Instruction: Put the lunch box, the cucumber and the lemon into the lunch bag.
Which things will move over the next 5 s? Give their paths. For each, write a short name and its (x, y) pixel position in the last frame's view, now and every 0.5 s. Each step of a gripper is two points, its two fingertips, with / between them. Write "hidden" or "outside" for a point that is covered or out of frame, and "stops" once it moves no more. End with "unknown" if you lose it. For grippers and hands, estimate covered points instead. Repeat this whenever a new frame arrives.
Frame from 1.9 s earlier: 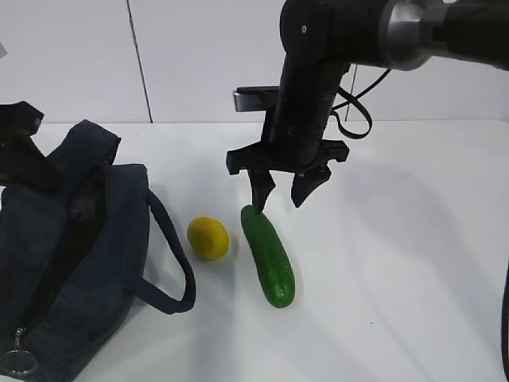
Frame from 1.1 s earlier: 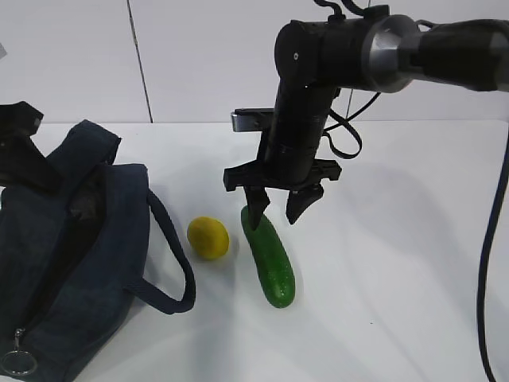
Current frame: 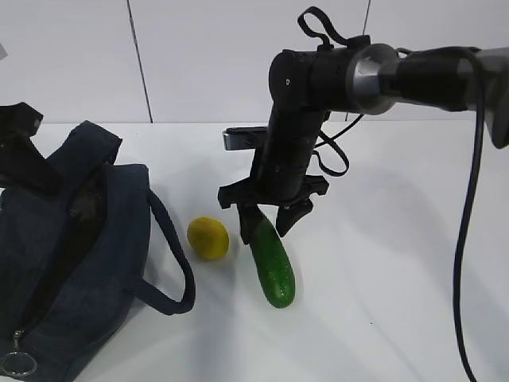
green cucumber: (268, 256) (268, 256) (263, 242) (242, 209) (213, 186) (198, 173) (157, 180) (116, 187) (103, 237) (103, 259) (90, 267)
navy blue lunch bag: (70, 255) (70, 255) (70, 255) (71, 255) (72, 254) (73, 254) (74, 254) (75, 255) (83, 253) (88, 251) (85, 254)
robot's left gripper: (56, 187)/(56, 187) (55, 187)/(56, 187) (55, 187)/(56, 187) (55, 188)/(55, 188) (57, 188)/(57, 188) (59, 186)/(59, 186) (59, 187)/(59, 187) (60, 191)/(60, 191) (68, 186)/(68, 186) (74, 183)/(74, 183) (72, 186)/(72, 186)
robot's right gripper: (247, 238)/(278, 232) (249, 245)/(279, 239) (253, 247)/(276, 242) (231, 201)/(254, 198) (203, 161)/(230, 164) (184, 143)/(216, 147) (93, 125)/(127, 141) (94, 147)/(123, 163) (94, 201)/(123, 212) (98, 235)/(126, 244) (79, 238)/(119, 250)

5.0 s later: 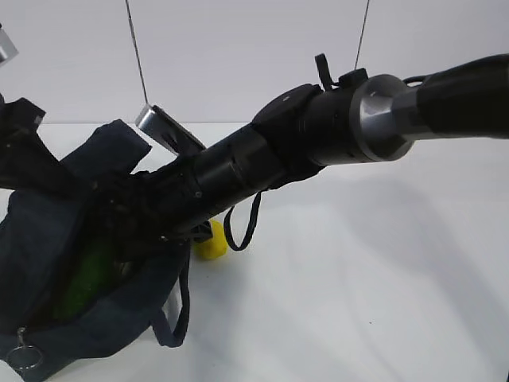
green cucumber: (89, 267) (71, 269) (62, 237) (44, 231) stops
navy blue lunch bag: (84, 254) (73, 256) (63, 254) (59, 252) stops
robot's left gripper: (70, 188)/(70, 188) (61, 195)/(61, 195) (27, 195)/(27, 195) (24, 196)/(24, 196) stops
robot's right gripper: (76, 239)/(117, 252) (57, 251)/(101, 260) (98, 224)/(140, 225) (153, 179)/(189, 166) (195, 178)/(224, 158) (200, 213)/(227, 193) (194, 217)/(222, 198) (182, 242)/(214, 221) (189, 238)/(219, 217) (190, 240)/(220, 219) (191, 242)/(218, 223)

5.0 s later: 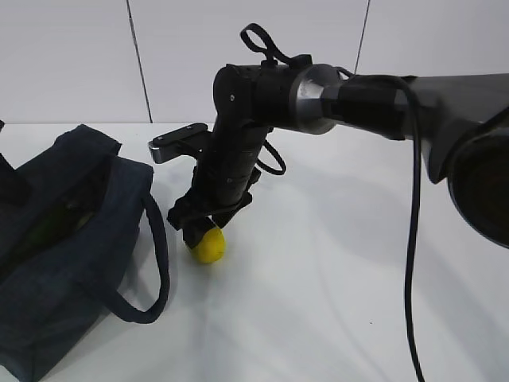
yellow lemon: (205, 242) (205, 242) (211, 242) (218, 221) (197, 154) (148, 111) (127, 89) (122, 74) (121, 86) (132, 119) (126, 146)
robot's right gripper: (191, 241)/(218, 223) (194, 239)/(214, 225) (197, 241)/(215, 229) (209, 219)/(228, 207) (195, 153)/(219, 149) (133, 99)/(162, 103) (119, 61)/(152, 61) (113, 64)/(145, 59) (103, 68)/(138, 64) (167, 121)/(202, 114) (120, 133)/(155, 132)

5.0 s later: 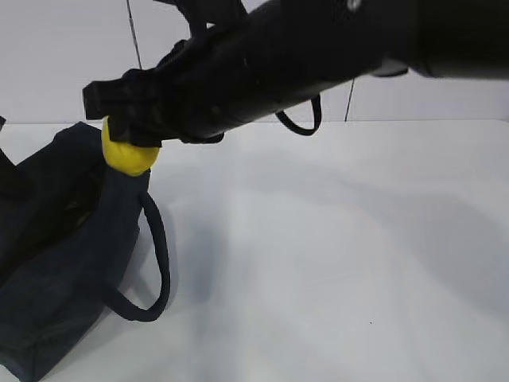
yellow lemon: (130, 144) (84, 166) (86, 179) (89, 189) hidden hidden hidden hidden hidden hidden hidden
navy blue lunch bag: (58, 251) (58, 251) (58, 251) (58, 251) (58, 251) (58, 251) (58, 251) (58, 251) (57, 251) (59, 250) (74, 250)
robot's left gripper: (25, 194)/(25, 194) (25, 194)/(25, 194) (25, 194)/(25, 194) (25, 193)/(25, 193) (25, 193)/(25, 193) (25, 193)/(25, 193) (25, 192)/(25, 192) (25, 192)/(25, 192) (25, 192)/(25, 192) (25, 195)/(25, 195) (36, 190)/(36, 190)
robot's right gripper: (122, 131)/(157, 129) (71, 154)/(109, 149) (78, 172)/(112, 166) (84, 186)/(117, 181) (68, 193)/(128, 177) (63, 170)/(122, 153) (98, 206)/(156, 202) (83, 216)/(139, 230) (97, 228)/(128, 238) (118, 215)/(119, 215) (124, 208)/(125, 208)

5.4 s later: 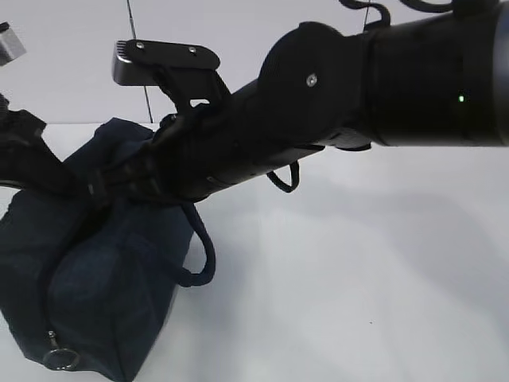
yellow lemon: hidden (134, 247) hidden (230, 213) (229, 203) hidden hidden hidden (237, 193) stops
navy blue lunch bag: (95, 251) (150, 232) (216, 211) (229, 208) (233, 199) (237, 197) (241, 197) (243, 197) (239, 195) stops
robot's left gripper: (70, 190)/(70, 190) (123, 179)/(123, 179) (193, 166)/(193, 166) (205, 163)/(205, 163) (205, 168)/(205, 168) (202, 156)/(202, 156) (198, 151)/(201, 151) (183, 149)/(214, 151) (164, 145)/(195, 147) (163, 148)/(192, 149) (163, 149)/(192, 151)
robot's right gripper: (133, 191)/(134, 190) (219, 174)/(220, 174) (265, 133)/(265, 133) (283, 144)/(284, 143) (272, 130)/(273, 130) (274, 126)/(275, 126) (259, 122)/(272, 116) (245, 117)/(280, 101) (248, 49)/(293, 45) (269, 136)/(312, 130) (293, 158)/(327, 145)

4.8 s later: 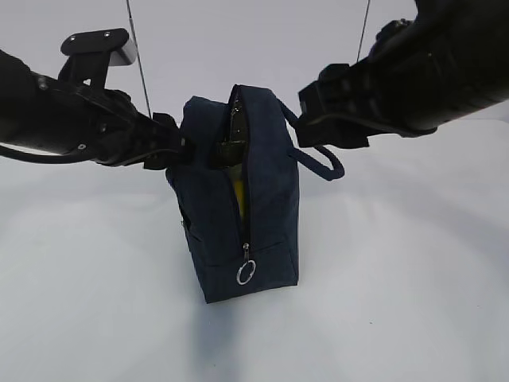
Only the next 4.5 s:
navy blue lunch bag: (239, 195) (239, 195) (239, 196) (239, 197) (239, 197) (239, 197) (238, 197) (238, 197) (233, 195) (222, 189)
robot's left gripper: (163, 149)/(192, 150) (164, 150)/(192, 151) (165, 152)/(193, 154) (168, 158)/(195, 159) stops
robot's right gripper: (299, 136)/(340, 129) (312, 172)/(339, 162) (314, 223)/(330, 216) (319, 246)/(337, 230) (288, 299)/(298, 282) (261, 311)/(272, 284) (246, 303)/(261, 272) (241, 307)/(258, 280) (237, 290)/(255, 265) (250, 272)/(268, 251)

